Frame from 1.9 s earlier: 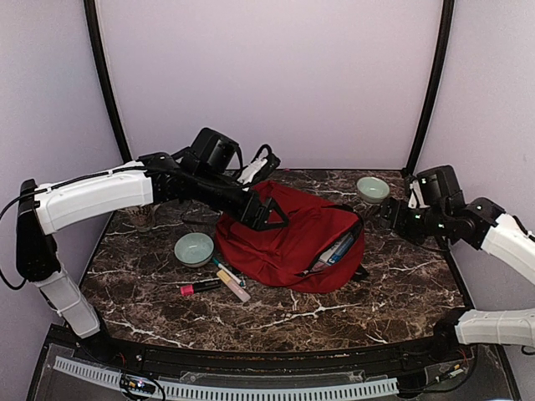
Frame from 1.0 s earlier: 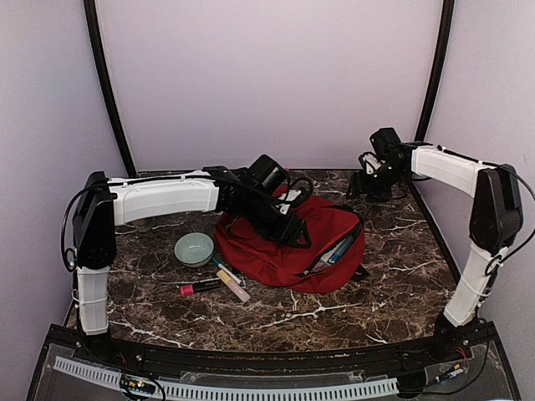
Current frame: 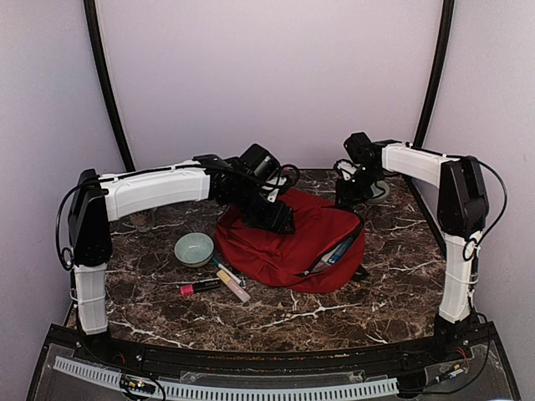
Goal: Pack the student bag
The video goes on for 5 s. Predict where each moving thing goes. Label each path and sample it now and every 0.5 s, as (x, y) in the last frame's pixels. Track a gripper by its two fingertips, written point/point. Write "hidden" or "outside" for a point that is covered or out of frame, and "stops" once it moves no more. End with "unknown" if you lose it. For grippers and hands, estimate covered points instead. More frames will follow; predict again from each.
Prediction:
red backpack: (290, 240) (290, 240) (289, 241) (286, 248) (285, 253) (285, 256) (285, 256) (285, 254) stops
robot's left gripper: (274, 228)/(293, 232) (276, 223)/(294, 226) (291, 197)/(310, 195) (312, 203)/(327, 193) (329, 224)/(346, 212) (346, 228)/(346, 227) (341, 226)/(342, 226) (335, 220)/(335, 219) (329, 209)/(341, 204) (309, 178)/(324, 183) (298, 201)/(312, 206)
robot's right gripper: (337, 206)/(346, 205) (345, 205)/(345, 205) (344, 204)/(344, 204) (337, 215)/(337, 215) (340, 213)/(340, 213) (340, 214)/(340, 214) (348, 224)/(348, 224) (336, 230)/(336, 230) (361, 214)/(375, 219) (354, 232)/(367, 240) (350, 246)/(359, 253)

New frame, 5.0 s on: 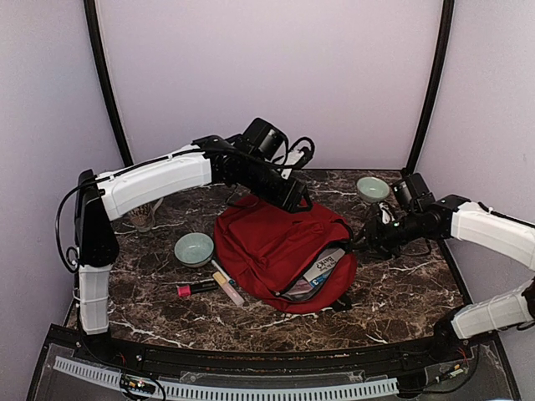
red backpack: (285, 251) (285, 251) (285, 251) (285, 252) (285, 252) (298, 258) (306, 261) (306, 261) (305, 261) stops
robot's left gripper: (297, 203)/(311, 209) (286, 205)/(300, 211) (290, 205)/(304, 210) (303, 212)/(317, 217) (332, 220)/(352, 220) (357, 264)/(368, 262) (367, 261)/(368, 261) (367, 261)/(368, 260) (365, 264)/(366, 264) (353, 250)/(360, 249) (320, 221)/(336, 221)
robot's right gripper: (350, 246)/(359, 253) (348, 248)/(351, 250) (353, 247)/(356, 249) (357, 250)/(357, 250) (354, 251)/(354, 252) (361, 264)/(361, 264) (366, 270)/(366, 270) (354, 279)/(354, 279) (324, 291)/(324, 291) (319, 275)/(328, 280) (339, 242)/(353, 249)

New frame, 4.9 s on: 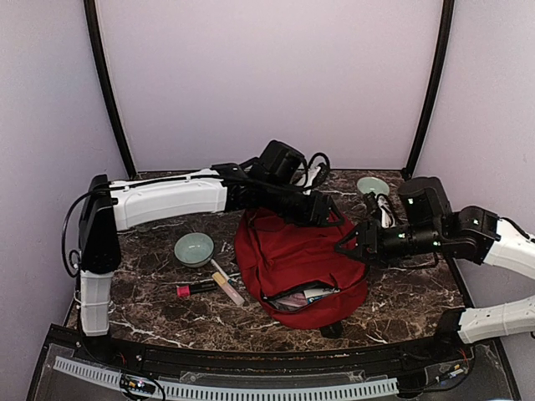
robot's left gripper: (326, 223)/(342, 222) (336, 235)/(357, 233) (330, 293)/(350, 288) (332, 290)/(344, 286) (337, 291)/(337, 291) (334, 296)/(335, 296) (313, 300)/(314, 300) (281, 304)/(281, 304) (260, 309)/(260, 309) (256, 310)/(259, 309) (246, 245)/(277, 251)
robot's right gripper: (335, 248)/(348, 255) (369, 246)/(389, 252) (362, 264)/(388, 272) (362, 266)/(383, 271) (356, 275)/(372, 278) (357, 280)/(358, 280) (357, 277)/(358, 278) (359, 277)/(360, 277) (361, 278)/(362, 278) (360, 280)/(363, 281) (366, 258)/(385, 265)

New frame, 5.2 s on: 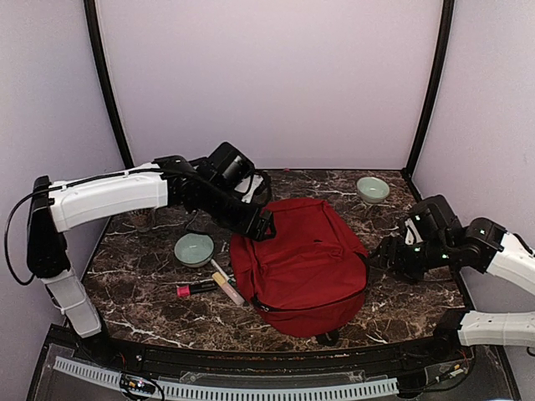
red backpack: (299, 267) (299, 264) (305, 265) (323, 271) stops
robot's left gripper: (250, 228)/(276, 237) (269, 260)/(275, 265) (284, 273)/(284, 273) (330, 278)/(343, 281) (309, 230)/(323, 240) (307, 236)/(317, 247) (317, 244)/(320, 248) (320, 243)/(320, 243) (318, 249)/(319, 249) stops
robot's right gripper: (367, 260)/(387, 272) (353, 292)/(358, 295) (371, 256)/(372, 257) (384, 233)/(394, 236) (395, 224)/(411, 228) (396, 230)/(411, 240) (382, 227)/(396, 238) (338, 225)/(354, 233) (323, 244)/(336, 249) (326, 256)/(329, 256) (324, 249)/(331, 252)

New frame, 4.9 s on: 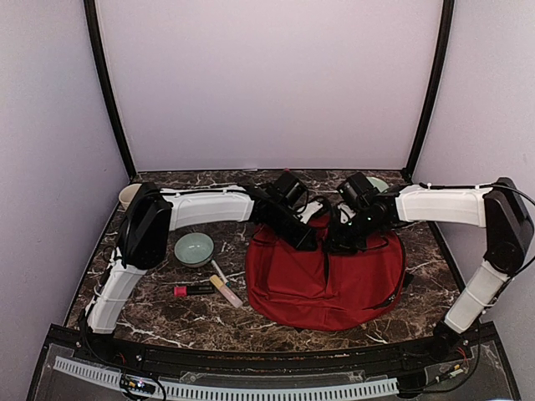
robot's left gripper: (315, 249)/(315, 249) (315, 249)/(315, 249) (321, 258)/(321, 258) (329, 267)/(329, 267) (325, 275)/(325, 275) (323, 274)/(323, 274) (318, 284)/(318, 284) (313, 272)/(323, 277) (244, 260)/(268, 271) (159, 275)/(198, 275) (165, 295)/(184, 272)
robot's right gripper: (323, 250)/(331, 252) (331, 249)/(331, 249) (337, 246)/(337, 246) (337, 247)/(337, 247) (340, 251)/(340, 251) (341, 256)/(341, 256) (343, 259)/(343, 259) (343, 260)/(344, 260) (340, 244)/(347, 247) (346, 240)/(354, 243) (359, 243)/(367, 246)

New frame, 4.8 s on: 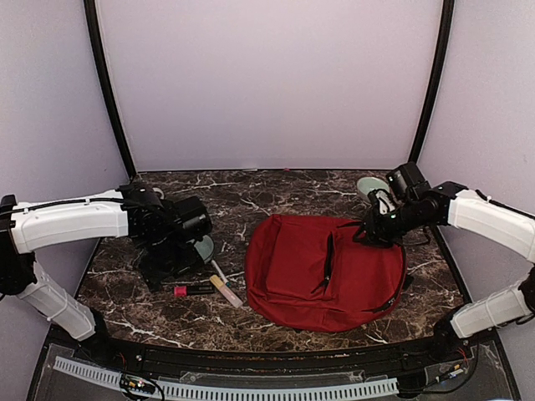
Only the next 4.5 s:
black highlighter with pink cap: (195, 290) (195, 290) (195, 290) (195, 290) (188, 284) (213, 264) (269, 233) (295, 215) (296, 208) (329, 209)
robot's left gripper: (163, 288)/(193, 271) (168, 293)/(180, 271) (174, 297)/(182, 276) (177, 296)/(182, 284) (168, 297)/(172, 289) (189, 258)/(193, 249) (258, 229)/(262, 220) (280, 217)/(283, 207) (281, 212)/(284, 202) (279, 225)/(290, 200)
robot's right gripper: (354, 239)/(362, 242) (365, 245)/(373, 248) (372, 246)/(381, 249) (375, 245)/(384, 248) (375, 244)/(384, 247) (349, 209)/(360, 215) (323, 213)/(335, 219) (312, 217)/(323, 223) (303, 209)/(305, 210) (325, 204)/(328, 206)

